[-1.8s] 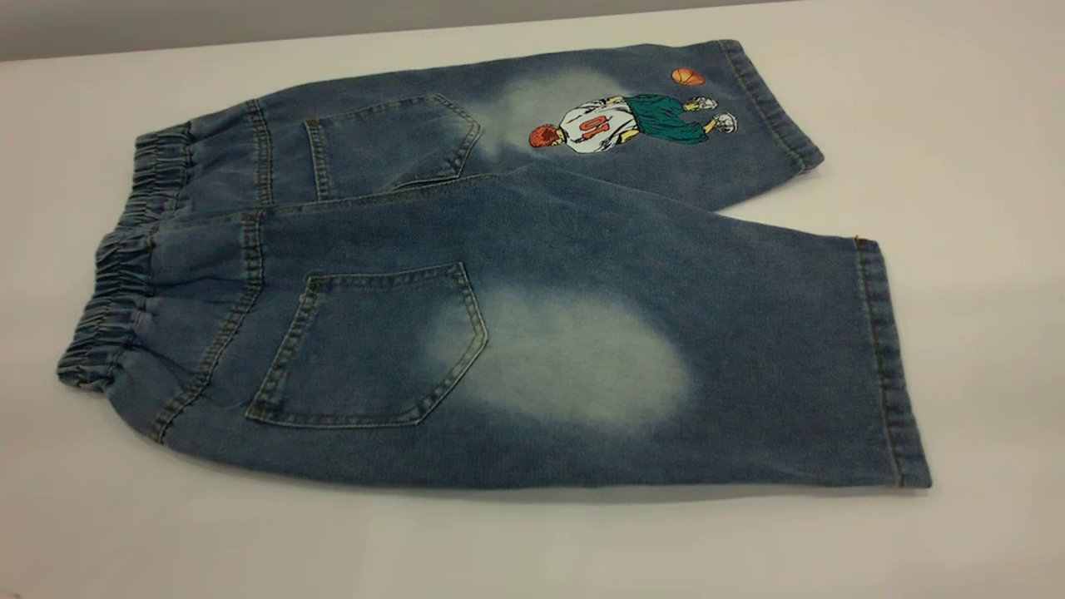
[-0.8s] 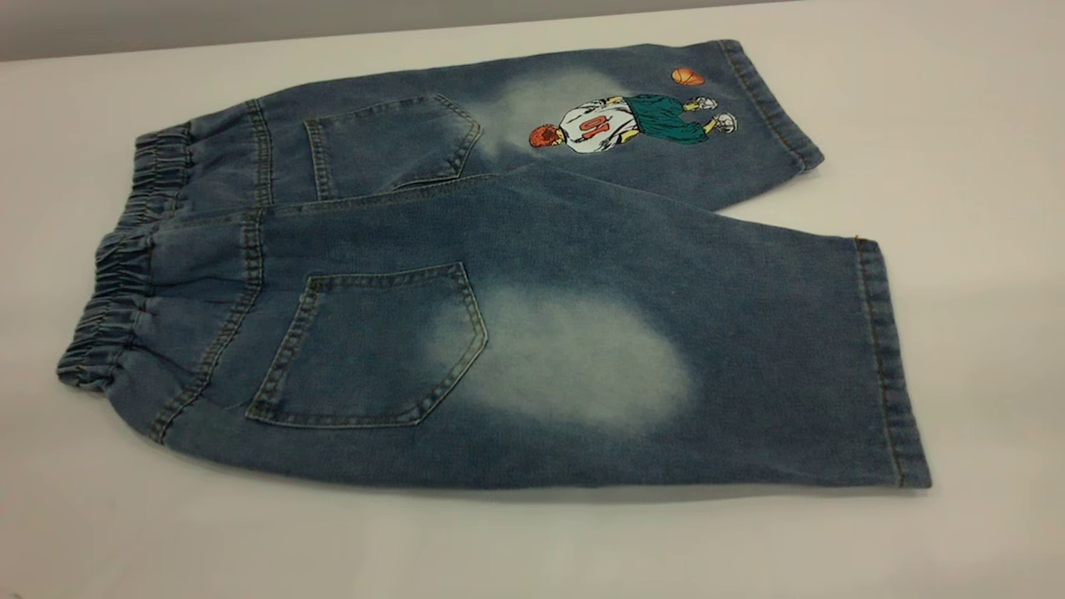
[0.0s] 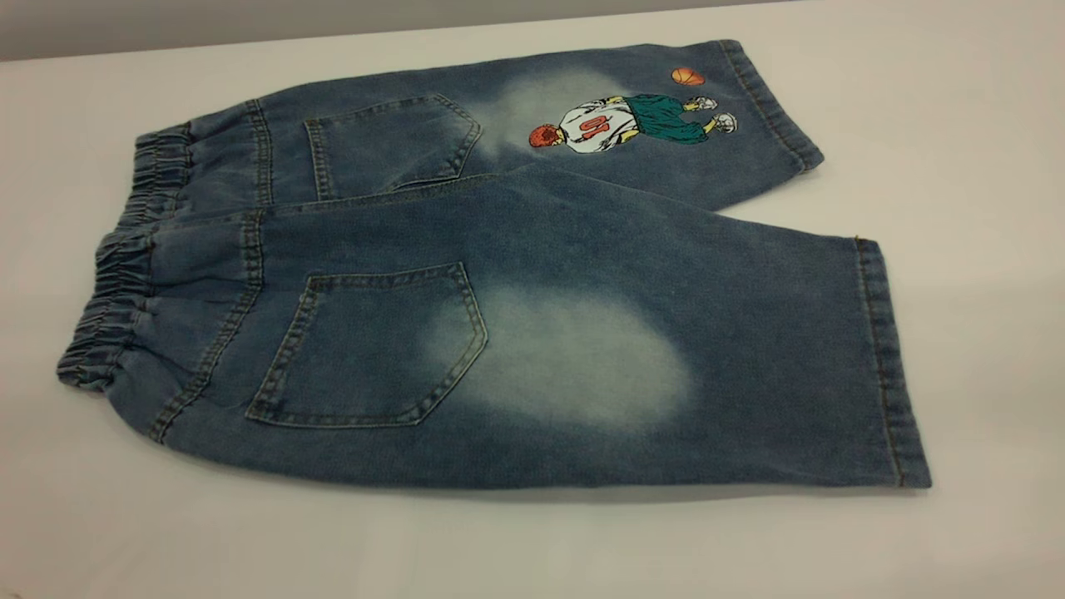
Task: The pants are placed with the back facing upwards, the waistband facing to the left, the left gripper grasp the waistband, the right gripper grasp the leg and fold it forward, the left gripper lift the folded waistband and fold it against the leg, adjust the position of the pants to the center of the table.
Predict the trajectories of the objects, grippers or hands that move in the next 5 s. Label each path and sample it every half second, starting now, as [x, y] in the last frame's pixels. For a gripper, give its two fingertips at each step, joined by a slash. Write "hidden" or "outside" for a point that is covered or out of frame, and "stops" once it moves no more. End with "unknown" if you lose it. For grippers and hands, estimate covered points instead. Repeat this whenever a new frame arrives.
left gripper: outside outside outside outside outside outside [64, 320]/[3, 351] [91, 332]/[10, 371] [115, 343]/[18, 390] [120, 348]/[31, 392] [124, 353]/[45, 394]
right gripper: outside outside outside outside outside outside [1020, 333]/[1063, 354] [1011, 323]/[1063, 345] [1002, 315]/[1063, 338] stops

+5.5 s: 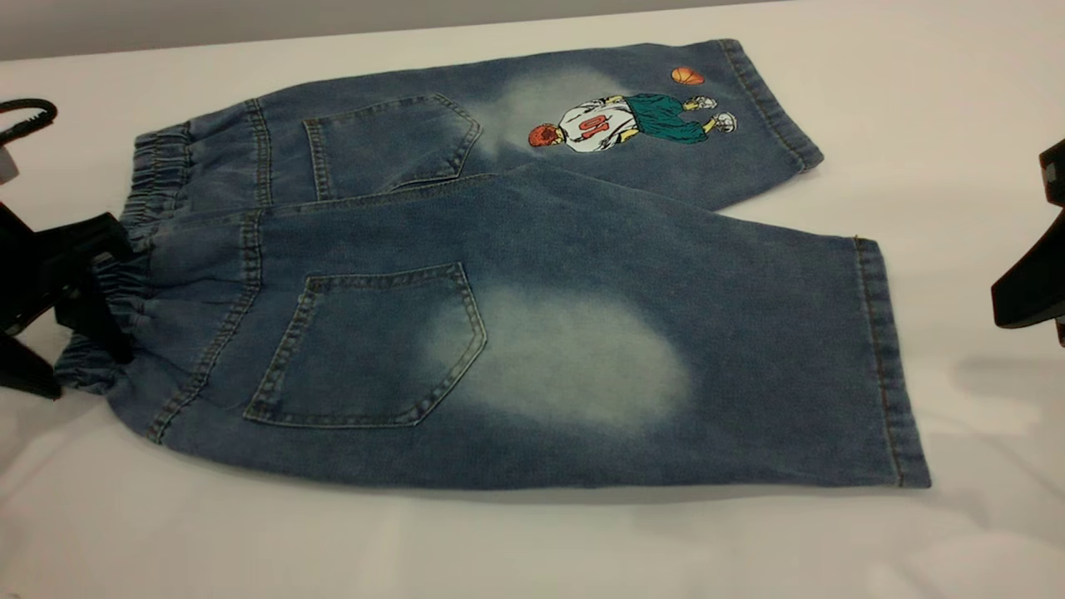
blue denim pants: [491, 291] [486, 295] [480, 299] [479, 299] [479, 299] [477, 300] [474, 301] [457, 306] [426, 329] [444, 274] [448, 223]
left gripper: [128, 358]/[58, 396] [110, 334]/[63, 362] [91, 310]/[69, 328] [87, 304]/[70, 319] [87, 304]/[70, 319] [86, 304]/[69, 319] [85, 303]/[68, 318] [82, 355]/[64, 369] [37, 393]/[23, 404] [69, 308]/[57, 324] [100, 215]/[87, 237]
right gripper: [997, 321]/[1062, 344] [969, 411]/[1042, 437] [940, 501]/[1022, 530] [875, 473]/[972, 511] [824, 454]/[918, 498] [802, 467]/[871, 504] [787, 484]/[827, 511] [804, 436]/[841, 449] [859, 366]/[890, 381] [811, 183]/[846, 193] [779, 58]/[815, 65]

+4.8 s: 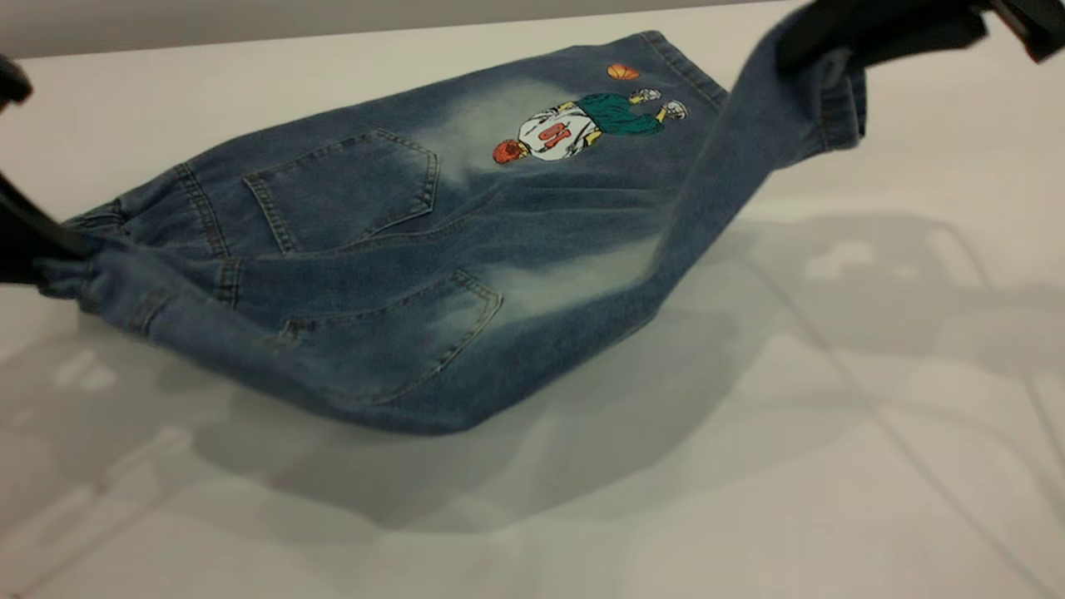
blue denim pants: [456, 236] [430, 195] [379, 138] [350, 120] [338, 126] [327, 133] [326, 147] [323, 150] [333, 160] [352, 180] [346, 183]
left gripper: [91, 250]/[80, 270] [119, 142]/[102, 167] outside outside outside outside outside outside outside outside outside
right gripper: [779, 58]/[815, 65] outside outside outside outside outside outside [632, 3]/[651, 15] [627, 8]/[646, 21] [603, 15]/[633, 35] [582, 2]/[636, 46]

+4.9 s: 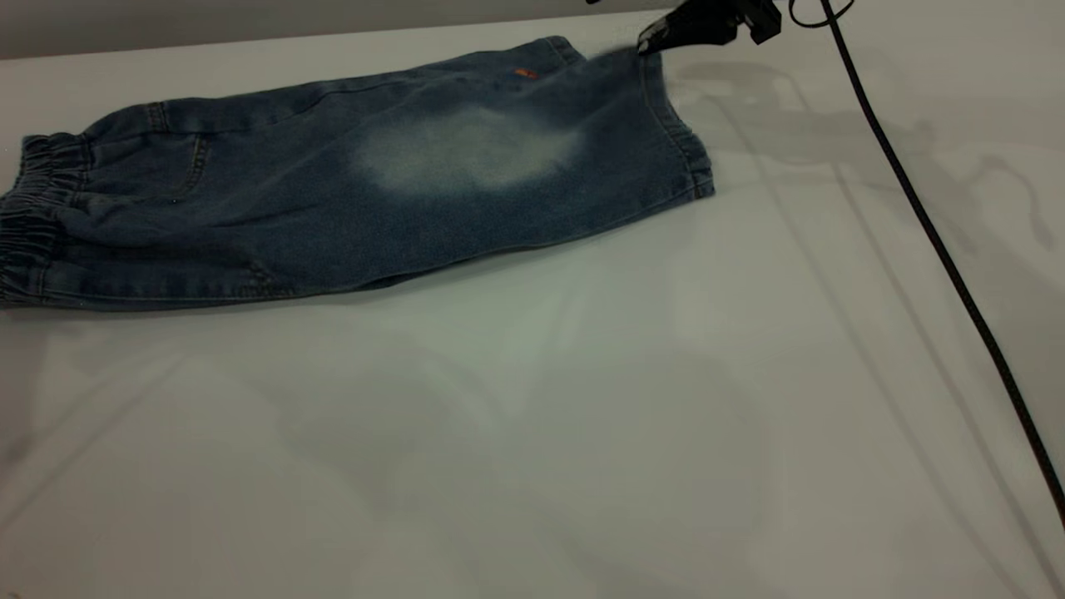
right gripper: [587, 2]/[641, 45] [556, 1]/[611, 54] [524, 0]/[581, 63] [511, 0]/[569, 68] [508, 0]/[566, 66] [508, 0]/[566, 65] [505, 0]/[563, 56] [501, 0]/[560, 45] stops

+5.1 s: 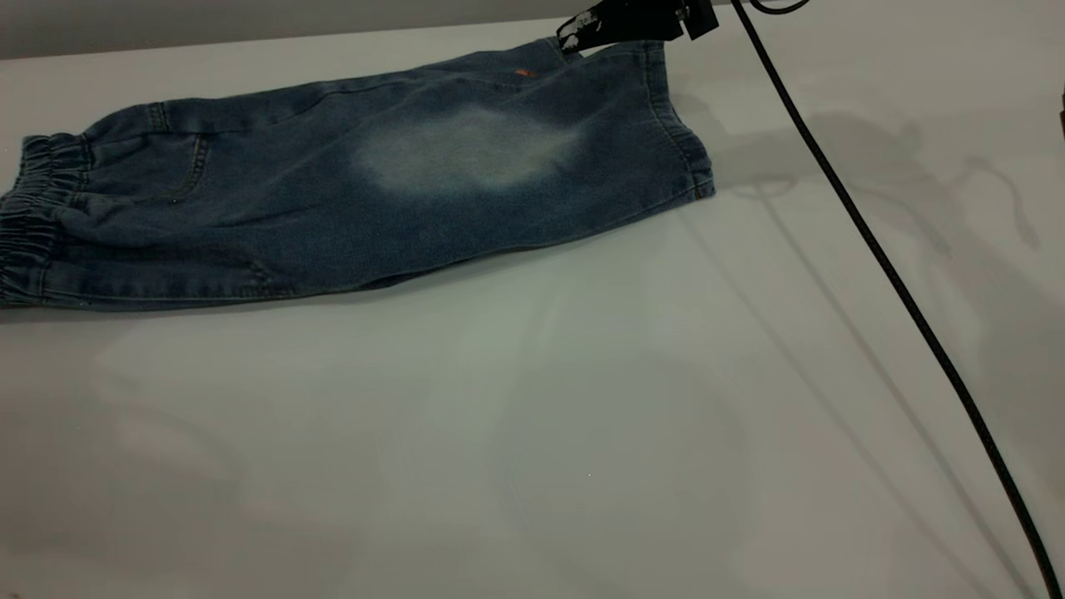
blue denim pants: [346, 183] [346, 183] [346, 183] [346, 183] [355, 178] [339, 172] [315, 164] [319, 165] [329, 166] [333, 176] [336, 187]
left gripper: outside outside [20, 230]/[0, 286] [25, 230]/[5, 283] [22, 214]/[10, 234] outside outside outside outside outside outside
right gripper: [499, 0]/[561, 45] [499, 0]/[559, 45] [499, 0]/[559, 45] [499, 0]/[559, 45] [441, 2]/[501, 68] [307, 30]/[386, 81] [211, 87]/[295, 134] [191, 117]/[261, 169] [347, 143]/[424, 165] [355, 186]/[434, 196] [354, 210]/[433, 212]

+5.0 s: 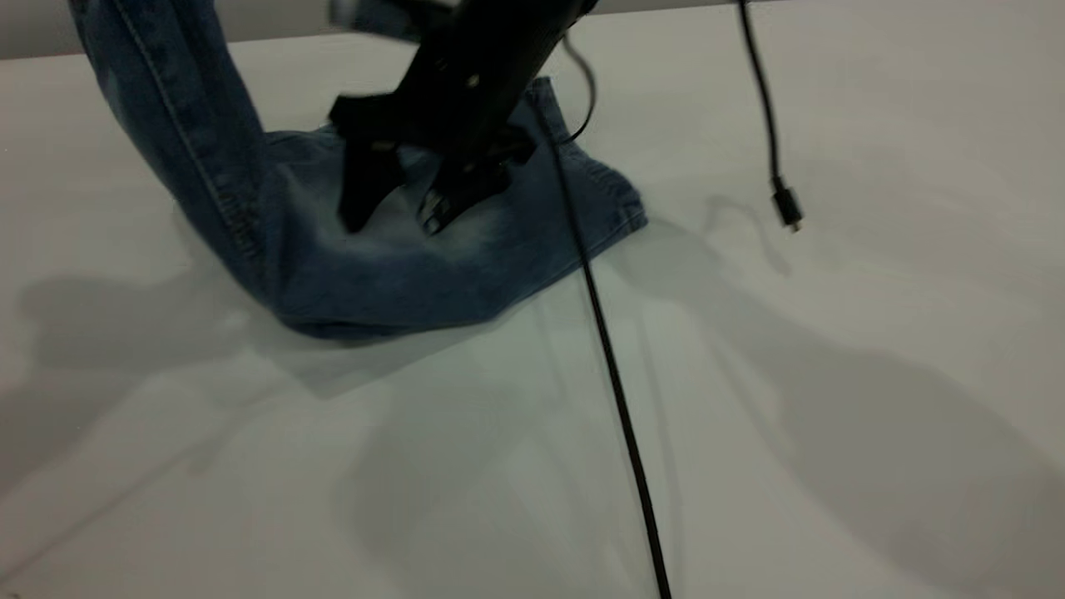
blue denim pants: [336, 186] [342, 196] [353, 208] [391, 209] [402, 215] [406, 215] [406, 215] [406, 215] [406, 215] [413, 224] [418, 231]
left gripper: outside outside [338, 20]/[330, 37] [451, 61]/[441, 78] [469, 93]/[459, 110] outside outside outside outside outside outside
right gripper: [349, 228]/[428, 228] outside outside outside outside outside outside [317, 144]/[394, 107] [389, 218]/[461, 168] [394, 251]/[469, 206] [396, 263]/[476, 221]

